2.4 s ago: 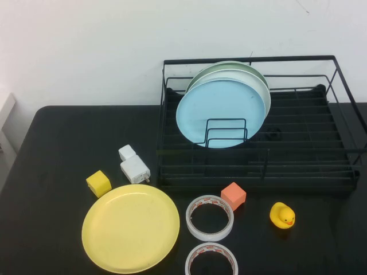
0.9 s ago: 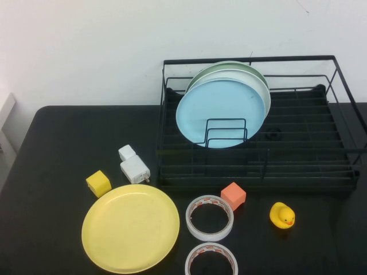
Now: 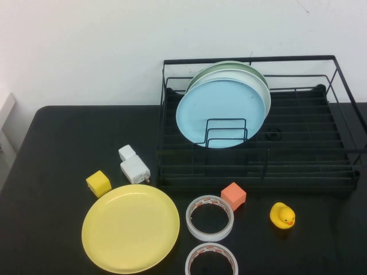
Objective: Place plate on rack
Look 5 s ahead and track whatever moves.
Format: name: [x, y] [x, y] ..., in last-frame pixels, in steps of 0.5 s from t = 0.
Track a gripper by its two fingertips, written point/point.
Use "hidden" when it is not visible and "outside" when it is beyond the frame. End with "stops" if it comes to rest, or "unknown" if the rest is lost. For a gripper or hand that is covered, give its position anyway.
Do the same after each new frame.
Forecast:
yellow plate: [131, 229] [131, 229] [131, 229] [131, 229] [131, 229] [132, 229] [135, 230] [136, 221] [150, 191] [212, 180] [263, 214]
robot's left gripper: outside outside [57, 220]/[87, 222] [64, 226]/[92, 224] [75, 238]/[100, 235] [86, 234]/[101, 233] [94, 233]/[96, 233] [96, 221]/[96, 221] [90, 182]/[91, 182] [151, 144]/[151, 144] [206, 179]/[206, 180]

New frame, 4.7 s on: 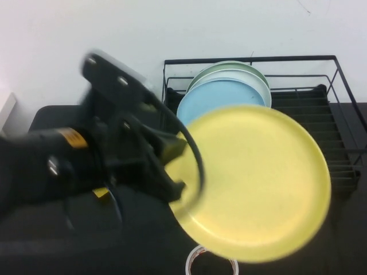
yellow plate: [248, 183] [267, 213] [268, 207] [264, 199] [260, 154] [255, 100] [245, 89] [232, 90] [229, 95] [230, 118] [230, 123]
robot's left gripper: [183, 148]/[184, 148] [212, 178]/[212, 179] [212, 160]/[212, 160] [211, 159]/[213, 161] [180, 148]/[203, 166] [98, 183]/[98, 183] [74, 273]/[74, 273] outside outside outside outside
robot's right gripper: outside [359, 158]/outside [295, 191]/[301, 174] [283, 198]/[284, 192] [290, 130]/[293, 123] [276, 83]/[278, 75] [261, 45]/[263, 38] [248, 82]/[249, 76] [245, 88]/[246, 82] [246, 83]/[251, 69] [273, 2]/[273, 2]

